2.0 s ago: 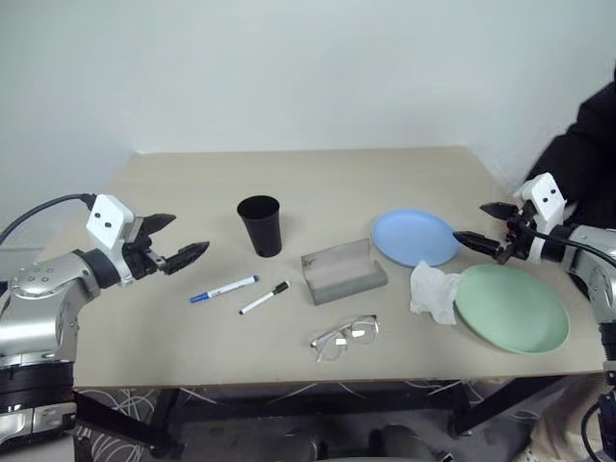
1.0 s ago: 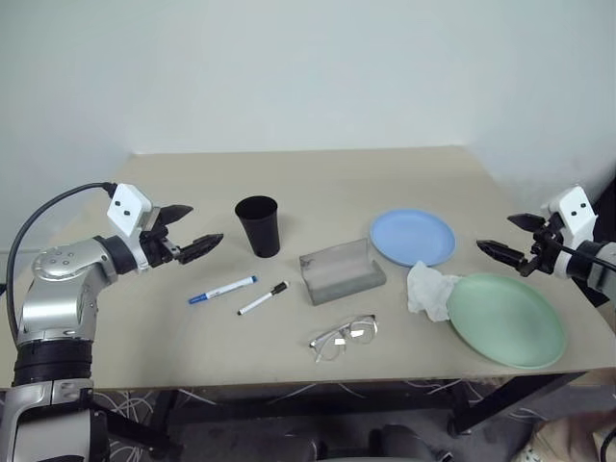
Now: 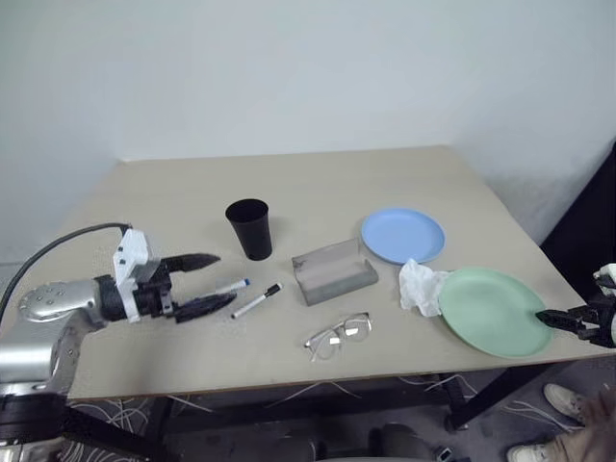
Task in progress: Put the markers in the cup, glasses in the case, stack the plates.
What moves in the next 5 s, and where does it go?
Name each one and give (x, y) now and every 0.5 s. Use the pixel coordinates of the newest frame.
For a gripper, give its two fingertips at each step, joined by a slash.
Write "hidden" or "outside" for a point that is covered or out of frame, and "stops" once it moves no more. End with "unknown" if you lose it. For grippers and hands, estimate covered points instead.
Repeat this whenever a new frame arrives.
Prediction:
green plate: (496, 313) (495, 313) (487, 298) (464, 254) (409, 205) (405, 213) (398, 220) (385, 228) stops
crumpled white tissue: (425, 288) (425, 286) (420, 286) (419, 286) (419, 286) (409, 284) (405, 283) stops
clear-framed glasses: (338, 335) (340, 332) (337, 333) (336, 334) (335, 335) (327, 338) stops
grey glasses case: (334, 271) (336, 270) (333, 270) (331, 270) (330, 270) (319, 271) (317, 271) stops
white marker with black cap: (257, 300) (259, 298) (256, 300) (254, 300) (252, 300) (241, 305) stops
left gripper: (220, 258)/(237, 295) (215, 256)/(232, 296) (215, 252)/(234, 291) (216, 248)/(235, 287) (215, 246)/(235, 284) (213, 248)/(235, 285) (212, 248)/(234, 285) (213, 247)/(234, 285) (213, 247)/(235, 284) (213, 247)/(235, 284) (217, 253)/(239, 291)
right gripper: (545, 319)/(535, 314) (530, 313)/(524, 308) (530, 294)/(527, 291) (508, 252)/(506, 251) (451, 203)/(449, 206) (444, 210)/(442, 213) (437, 218)/(435, 220) (407, 214)/(403, 217) (406, 219)/(398, 215) (406, 219)/(398, 215) (442, 213)/(419, 233)

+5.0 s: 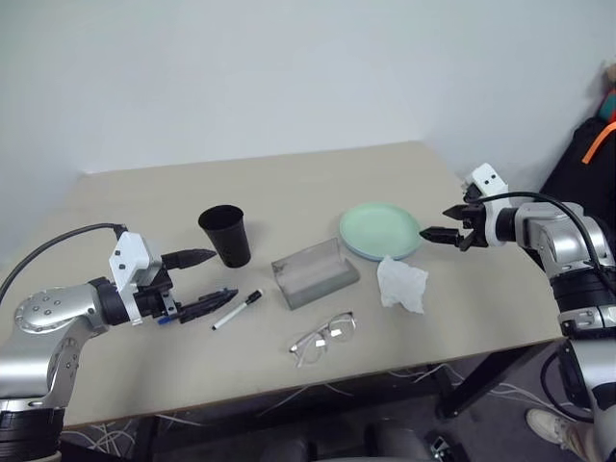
right gripper: (442, 213)/(419, 233) (442, 209)/(419, 230) (442, 211)/(419, 232) (443, 212)/(420, 233) (436, 227)/(415, 249) (422, 252)/(404, 276) (415, 264)/(397, 287) (409, 273)/(391, 295) (404, 279)/(391, 294) (398, 282)/(392, 292) (398, 274)/(387, 295)

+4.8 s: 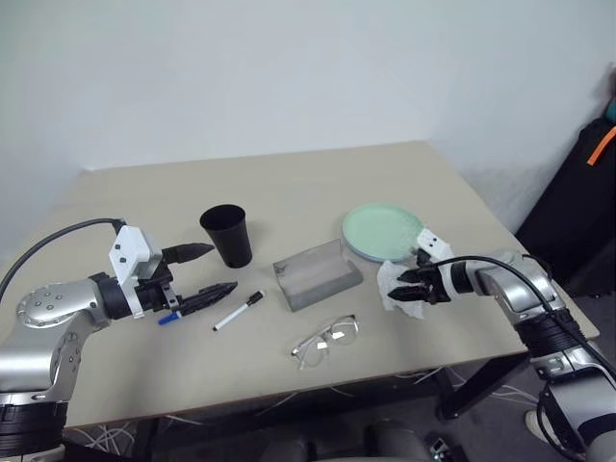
crumpled white tissue: (402, 289) (406, 290) (406, 290) (407, 285) (408, 286) (408, 287) (402, 247) (400, 211) (401, 205) (402, 203) (397, 208)
right gripper: (397, 278)/(387, 295) (400, 269)/(386, 295) (401, 277)/(386, 306) (405, 267)/(395, 291) (403, 276)/(395, 290) (401, 281)/(397, 288) (395, 240)/(391, 244) (391, 205)/(388, 209) (392, 200)/(389, 204) (394, 198)/(391, 202) (396, 193)/(392, 202)

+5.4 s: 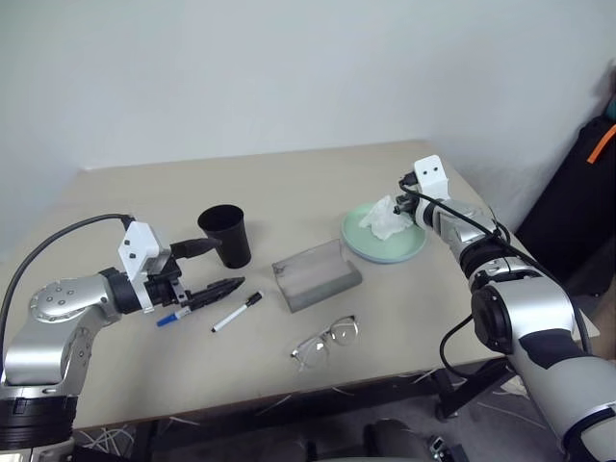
clear-framed glasses: (324, 342) (327, 342) (328, 340) (328, 340) (329, 340) (330, 340) (330, 339) (334, 335) (336, 303) (334, 276) (329, 268)
left gripper: (221, 242)/(245, 278) (245, 254)/(264, 292) (298, 264)/(312, 304) (321, 280)/(332, 322) (332, 296)/(340, 341) (331, 305)/(338, 345) (330, 307)/(337, 335) (331, 317)/(335, 327) (331, 288)/(333, 293) (328, 262)/(330, 267) (326, 258)/(327, 263)
right gripper: (401, 184)/(395, 202) (416, 187)/(393, 209) (419, 212)/(398, 237) (418, 219)/(399, 245) (418, 223)/(398, 249) (418, 223)/(398, 249) (417, 222)/(398, 248) (416, 221)/(396, 246) stops

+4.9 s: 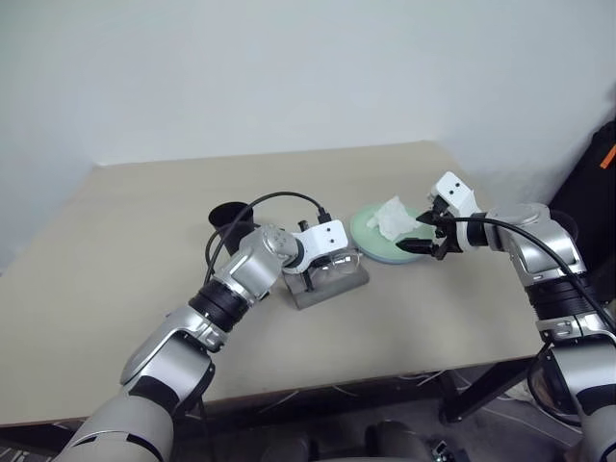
clear-framed glasses: (329, 266) (326, 278) (326, 283) (326, 285) (326, 285) (326, 285) (330, 285) hidden hidden hidden hidden
grey glasses case: (323, 273) (323, 274) (327, 277) (328, 278) (328, 278) (328, 279) (333, 282) (337, 290) stops
left gripper: (326, 256)/(328, 261) (322, 267)/(324, 271) (325, 268)/(328, 281) (321, 246)/(330, 274) (306, 211)/(316, 234) (314, 239)/(319, 246) (317, 246)/(320, 252) (318, 271)/(320, 277) (302, 269)/(306, 281) (282, 266)/(290, 287) (266, 266)/(277, 294)
right gripper: (415, 218)/(395, 244) (414, 218)/(394, 244) (414, 218)/(394, 244) (414, 217)/(396, 244) (417, 216)/(409, 247) (416, 214)/(417, 251) (427, 225)/(429, 263) (433, 230)/(434, 267) (430, 233)/(431, 268) (427, 236)/(427, 271) (424, 240)/(423, 273)

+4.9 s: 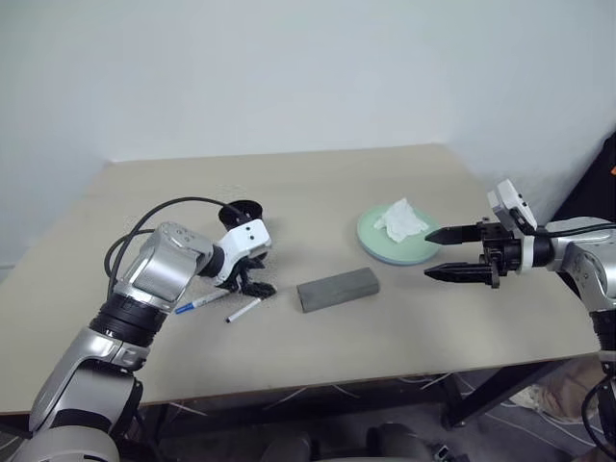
white marker with black cap: (251, 304) (251, 304) (251, 304) (251, 304) (251, 304) (258, 298) (257, 249) (247, 199) (243, 177) (251, 192) (255, 201)
left gripper: (266, 264)/(276, 291) (269, 272)/(281, 302) (273, 276)/(285, 304) (273, 280)/(282, 302) (274, 284)/(281, 297) (282, 281)/(286, 287) (270, 226)/(275, 230) (249, 171)/(254, 174) (239, 150)/(245, 151) (245, 166)/(253, 167) (247, 175)/(258, 176)
right gripper: (424, 239)/(423, 272) (423, 242)/(421, 275) (422, 243)/(420, 276) (421, 243)/(419, 277) (421, 242)/(418, 275) (421, 241)/(418, 274) (419, 237)/(415, 272) (416, 235)/(413, 268) (416, 231)/(412, 264) (419, 219)/(415, 251) (421, 215)/(415, 246)

